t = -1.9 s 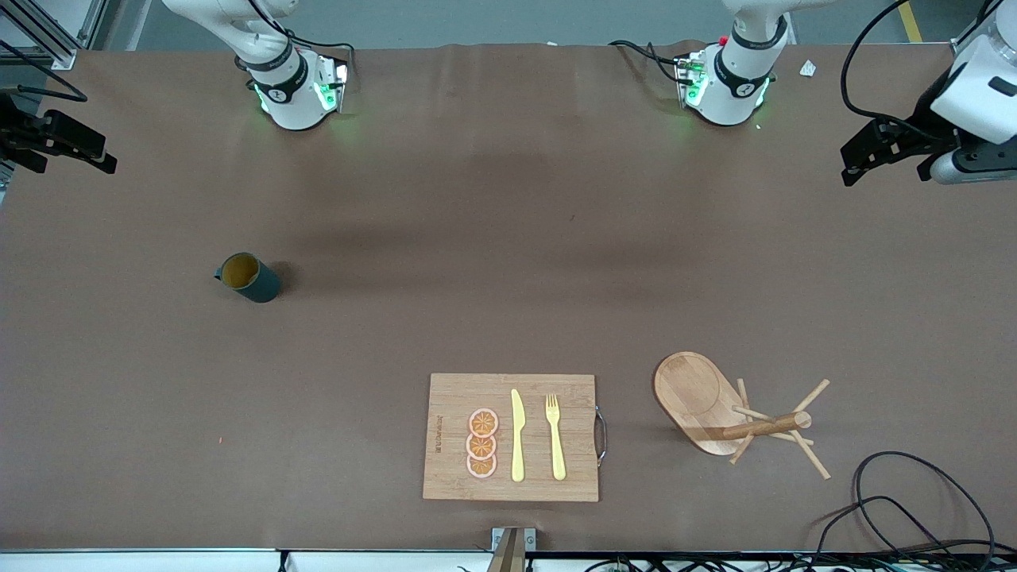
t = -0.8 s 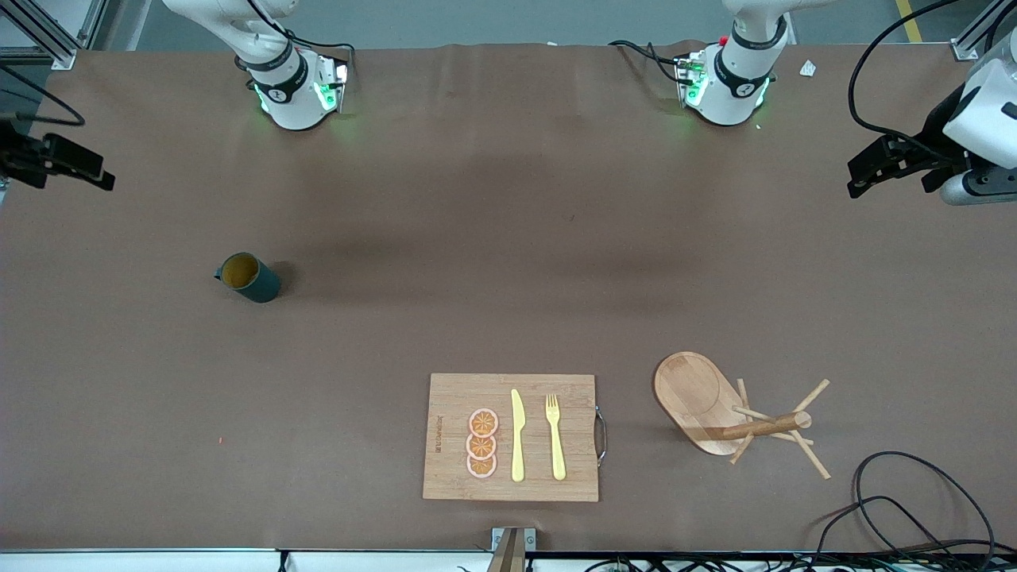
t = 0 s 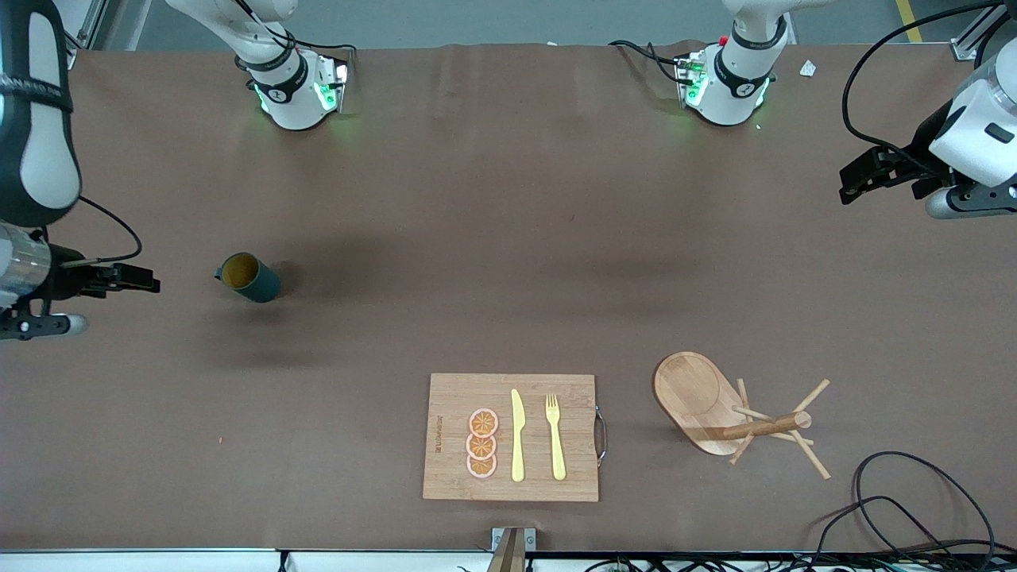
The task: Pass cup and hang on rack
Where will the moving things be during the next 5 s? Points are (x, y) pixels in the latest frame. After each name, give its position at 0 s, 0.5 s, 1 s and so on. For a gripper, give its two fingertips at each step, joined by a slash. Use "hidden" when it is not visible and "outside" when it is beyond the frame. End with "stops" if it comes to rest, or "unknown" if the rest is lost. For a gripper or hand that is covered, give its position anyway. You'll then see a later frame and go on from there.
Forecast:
dark teal cup: (249, 278) (249, 278) (249, 278) (253, 278) (290, 273) (328, 268) (433, 256) (507, 266) (515, 269) (523, 273) (524, 273)
robot's left gripper: (845, 199)/(911, 194) (842, 201)/(908, 196) (841, 203)/(906, 198) (841, 203)/(906, 198) (841, 204)/(907, 199) (841, 204)/(907, 199) (841, 205)/(907, 200) (834, 206)/(900, 201) (784, 224)/(846, 218) (761, 230)/(821, 224) (761, 231)/(821, 224)
robot's right gripper: (105, 291)/(155, 286) (168, 296)/(208, 278) (204, 289)/(240, 269) (228, 286)/(248, 275) (242, 279)/(243, 278) (301, 272)/(303, 272) (411, 254)/(413, 254) (490, 262)/(492, 262) (508, 266)/(510, 266) (507, 267)/(509, 268) (490, 265)/(522, 271)

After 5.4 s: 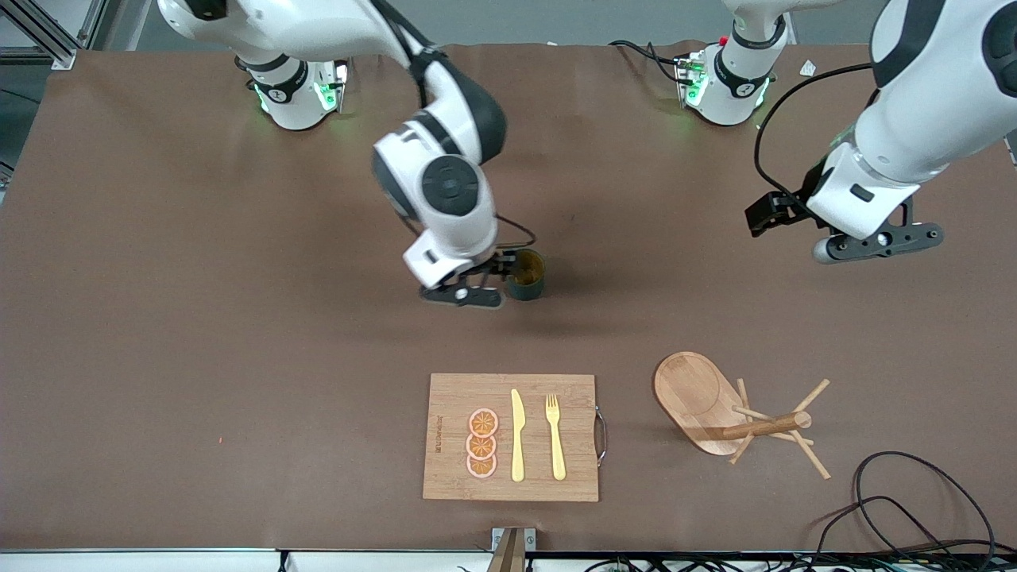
robot's left gripper: (754, 231)/(814, 223) (694, 238)/(751, 223) (638, 241)/(691, 220) (599, 249)/(646, 222) (569, 258)/(611, 228) (556, 265)/(594, 234) (551, 266)/(587, 236) (531, 269)/(566, 240) (493, 258)/(528, 231) (473, 253)/(507, 226) (485, 248)/(513, 219)
robot's right gripper: (454, 270)/(502, 275) (288, 294)/(342, 294) (124, 280)/(179, 282) (64, 257)/(125, 262) (71, 253)/(131, 256) (67, 245)/(125, 248) (73, 208)/(135, 208) (55, 176)/(118, 178) (40, 172)/(104, 175) stops

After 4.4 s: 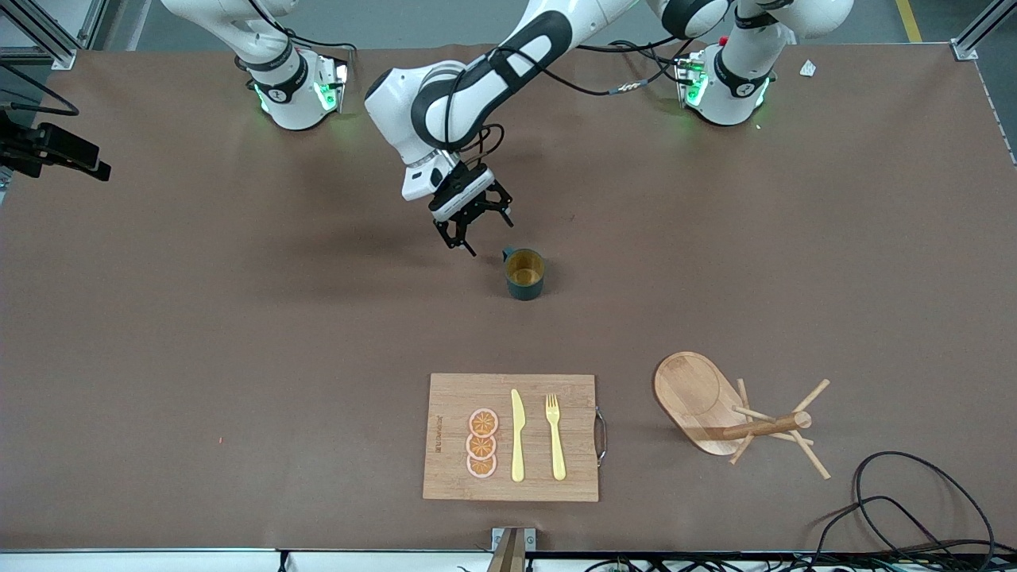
dark teal cup: (524, 273) (524, 273) (524, 273) (524, 273) (523, 274) (518, 275) (524, 282) (594, 312) (673, 329) (727, 338) (750, 362)
robot's left gripper: (475, 253)/(509, 226) (485, 249)/(513, 220) (495, 259)/(520, 231) (500, 257)/(517, 239) (505, 265)/(521, 247) (510, 260)/(516, 254) (504, 263)/(510, 256) (569, 290)/(576, 281) (662, 306)/(669, 295) (718, 310)/(720, 297) (767, 334)/(765, 319)

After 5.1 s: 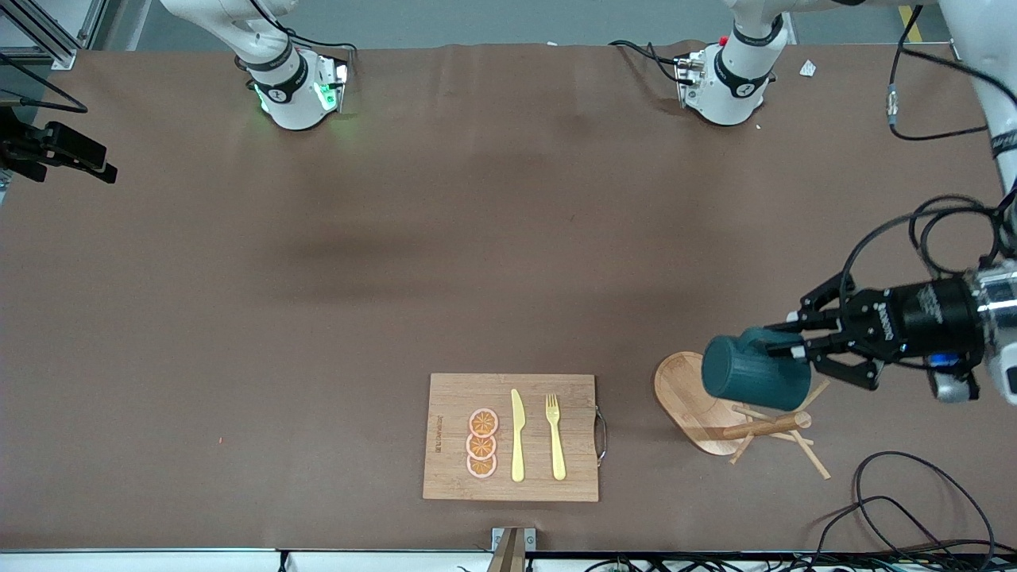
dark teal cup: (755, 370) (729, 414) (717, 417) (721, 418) (730, 420) stops
robot's left gripper: (767, 352)/(765, 337) (746, 400)/(743, 386) (735, 404)/(732, 390) (729, 406)/(727, 392) (747, 410)/(744, 396) (749, 410)/(747, 396) (754, 411)/(752, 398) (759, 413)/(756, 400) (762, 427)/(754, 383) (796, 430)/(782, 369) (847, 393)/(834, 332)

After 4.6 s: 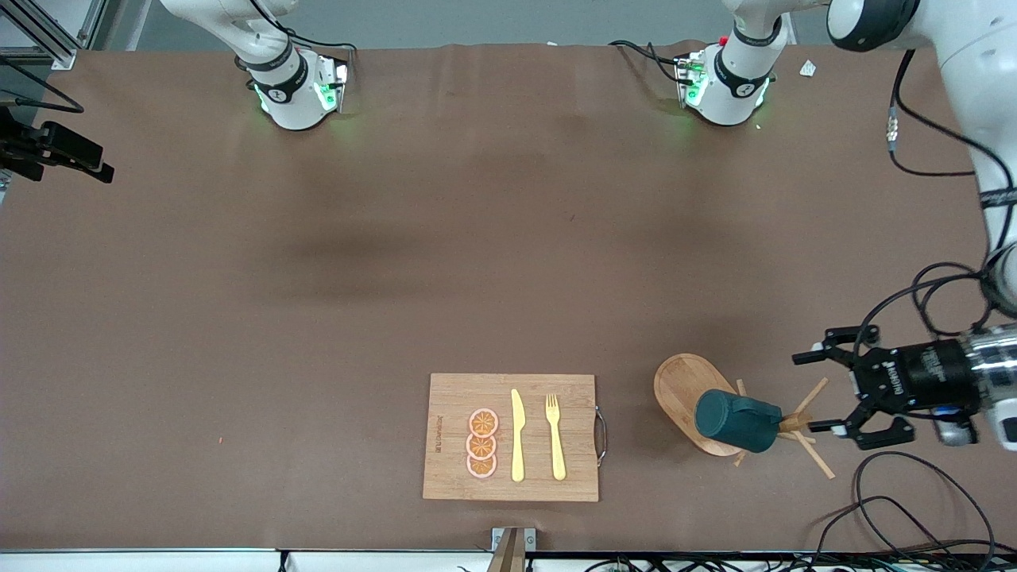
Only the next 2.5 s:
robot's left gripper: (807, 427)/(792, 364) (842, 385)/(835, 328) (850, 303)/(893, 269) (909, 236)/(974, 216) (896, 202)/(961, 192) (898, 198)/(964, 190)

